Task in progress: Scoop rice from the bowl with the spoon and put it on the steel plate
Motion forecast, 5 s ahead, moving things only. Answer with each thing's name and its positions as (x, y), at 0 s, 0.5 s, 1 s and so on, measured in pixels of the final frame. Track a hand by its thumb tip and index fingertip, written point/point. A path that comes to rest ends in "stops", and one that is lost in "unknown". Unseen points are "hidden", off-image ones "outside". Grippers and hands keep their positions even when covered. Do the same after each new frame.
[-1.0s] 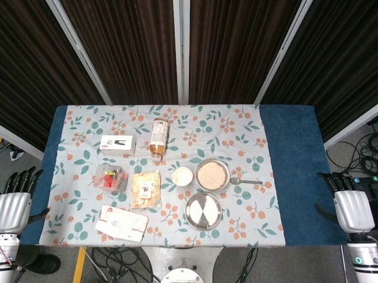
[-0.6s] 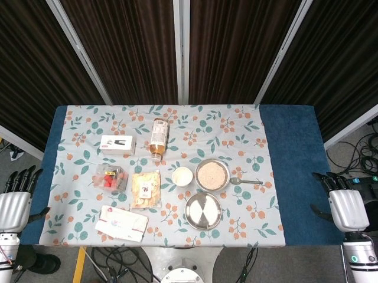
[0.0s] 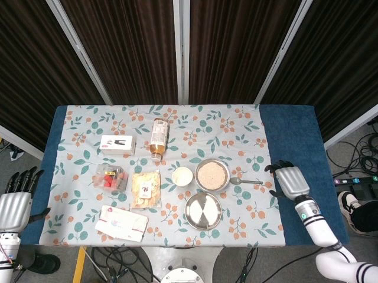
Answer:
metal spoon: (245, 182) (245, 182) (245, 182) (245, 181) (245, 178) (245, 170) (230, 169) (218, 168) (216, 170) (225, 170) (221, 166)
right robot hand: (270, 191)/(265, 170) (253, 187)/(249, 177) (253, 186)/(250, 177) (251, 185)/(249, 179) (251, 181)/(248, 176) (251, 171)/(247, 166) (233, 170)/(227, 165) (219, 169)/(213, 165) (216, 170)/(211, 167) (229, 170)/(225, 167) (228, 167)/(223, 164)

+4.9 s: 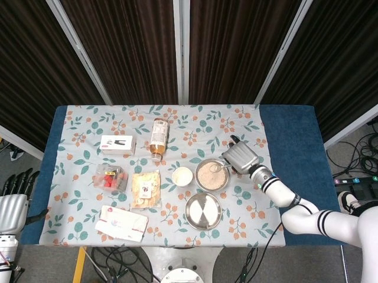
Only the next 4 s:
metal spoon: (225, 166) (207, 167) (192, 166) (188, 164) (187, 164) (192, 168) (205, 188) (210, 206) (209, 209)
right robot hand: (232, 167)/(227, 164) (212, 166)/(207, 164) (196, 164)/(190, 163) (193, 156)/(184, 156) (192, 159)/(185, 156) (194, 165)/(187, 160) (202, 185)/(196, 180) (206, 203)/(199, 198) (206, 206)/(198, 200)

